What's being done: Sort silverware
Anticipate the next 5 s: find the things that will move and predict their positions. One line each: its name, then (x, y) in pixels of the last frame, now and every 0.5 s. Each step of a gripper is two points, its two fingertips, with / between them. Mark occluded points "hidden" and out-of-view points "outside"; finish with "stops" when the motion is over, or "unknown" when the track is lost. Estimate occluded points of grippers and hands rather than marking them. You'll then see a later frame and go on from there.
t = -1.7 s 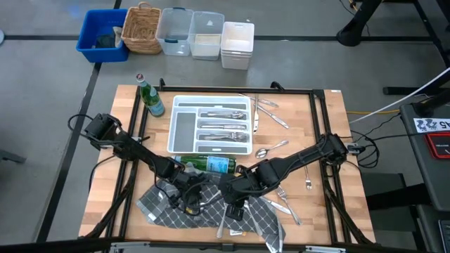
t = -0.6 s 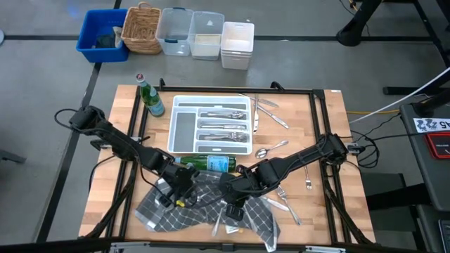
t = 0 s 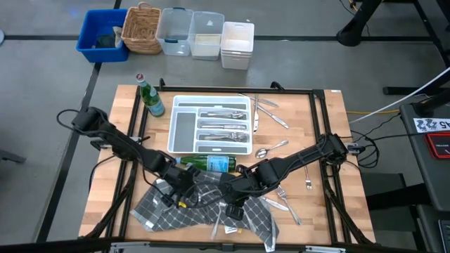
silver fork: (163, 191) (163, 191) (163, 191) (163, 191) (163, 191) (163, 191) (163, 191) (163, 191) (163, 191) (164, 190) (166, 178)
robot's left gripper: (192, 195)/(191, 196) (191, 194)/(190, 195) (191, 194)/(190, 195) (190, 192)/(188, 195) (188, 192)/(187, 194) (188, 192)/(187, 194) (190, 191)/(187, 196) (188, 190)/(185, 195) (187, 191)/(187, 192) (185, 196)/(184, 196) (177, 196)/(177, 196)

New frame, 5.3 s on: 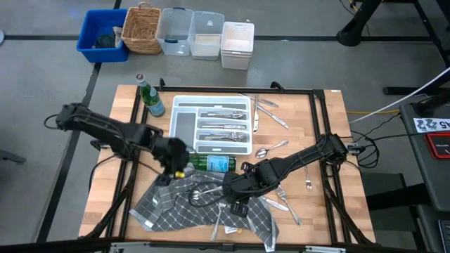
silver fork: (169, 162) (196, 135) (212, 136) (214, 138) stops
robot's left gripper: (184, 177)/(184, 177) (212, 144)/(212, 144) (214, 138)/(214, 138) (212, 136)/(212, 141) (199, 140)/(199, 144) (188, 150)/(188, 155) (182, 162)/(181, 166) (180, 167)/(179, 171) stops
robot's right gripper: (235, 196)/(236, 191) (236, 196)/(237, 191) (236, 196)/(237, 191) (232, 191)/(234, 186) (226, 191)/(228, 186) (225, 194)/(227, 189) (225, 194)/(227, 190) (224, 196)/(227, 192) (223, 196)/(225, 192) (226, 199)/(228, 195) (225, 200)/(225, 199)

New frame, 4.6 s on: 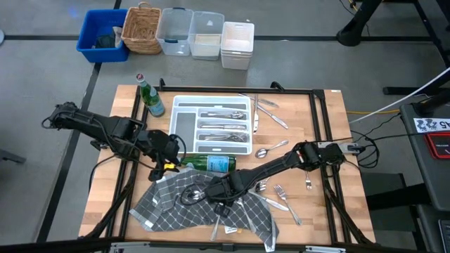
silver fork: (217, 221) (211, 215) (204, 209) (201, 183) (207, 141) (213, 131) (216, 136) stops
robot's left gripper: (181, 166)/(179, 171) (181, 166)/(179, 171) (181, 166)/(179, 171) (181, 166)/(179, 171) (182, 163)/(181, 168) (183, 161)/(182, 166) (183, 161)/(182, 166) (183, 162)/(182, 166) (190, 166)/(189, 170) (205, 190)/(204, 194) (210, 192)/(210, 197)
robot's right gripper: (226, 200)/(228, 196) (225, 200)/(226, 200) (213, 191)/(213, 191) (213, 167)/(213, 167) (223, 131)/(223, 131) (230, 123)/(230, 123) (235, 132)/(236, 132) (236, 140)/(240, 138) (237, 137)/(241, 135) (237, 155)/(241, 151) (244, 181)/(247, 176)

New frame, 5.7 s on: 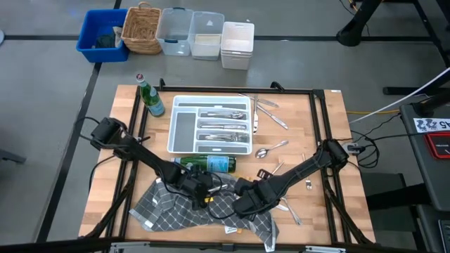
silver spoon: (210, 191) (211, 191) (218, 189) (221, 163) (214, 129) (211, 112) (210, 101) (211, 98) (213, 97) (218, 100) (223, 104)
robot's left gripper: (209, 187)/(210, 192) (210, 190)/(210, 190) (217, 191)/(217, 192) (224, 167)/(224, 167) (218, 129)/(218, 128) (214, 106)/(214, 106) (214, 100)/(214, 99) (216, 97)/(216, 97) (216, 97)/(216, 96) (222, 101)/(222, 101) (225, 106)/(226, 106)
robot's right gripper: (251, 197)/(253, 191) (251, 196)/(253, 191) (254, 194)/(256, 189) (259, 175)/(262, 169) (251, 146)/(256, 141) (266, 113)/(270, 108) (286, 103)/(290, 100) (254, 112)/(255, 109) (234, 117)/(235, 114) (232, 121)/(234, 118) (232, 125)/(234, 122)

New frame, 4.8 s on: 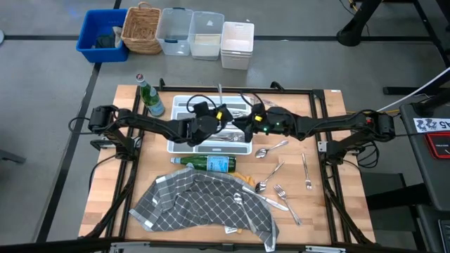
silver spoon: (221, 103) (226, 107) (229, 110) (230, 112) (230, 115) (231, 112) (231, 110) (230, 108) (227, 112) stops
robot's left gripper: (224, 104)/(225, 104) (228, 109)/(229, 109) (232, 114)/(233, 114) (233, 114)/(233, 114) (235, 116)/(235, 116) (228, 114)/(231, 115) (208, 113)/(212, 116) (208, 114)/(211, 117) (206, 116)/(209, 119) stops
robot's right gripper: (232, 122)/(234, 119) (232, 126)/(234, 123) (230, 126)/(232, 124) (229, 126)/(231, 124) (230, 128)/(230, 127) (231, 124)/(231, 124) (239, 109)/(239, 109) (233, 108)/(233, 108) (229, 113)/(229, 113) (231, 113)/(231, 110) (243, 113)/(243, 110)

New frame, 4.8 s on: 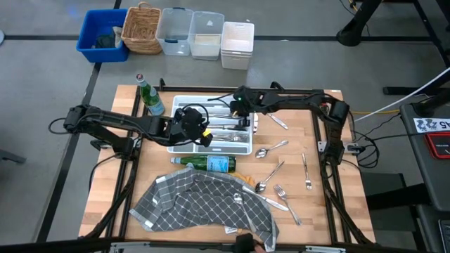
silver spoon: (271, 149) (271, 149) (271, 149) (271, 150) (271, 151) (271, 153) (271, 167) (271, 168) stops
robot's right gripper: (236, 109)/(236, 105) (252, 122)/(253, 120) (271, 145)/(273, 144) (269, 151)/(272, 151) (263, 147)/(266, 147) (264, 154)/(267, 154) (266, 164)/(269, 164) (267, 165)/(270, 165) stops

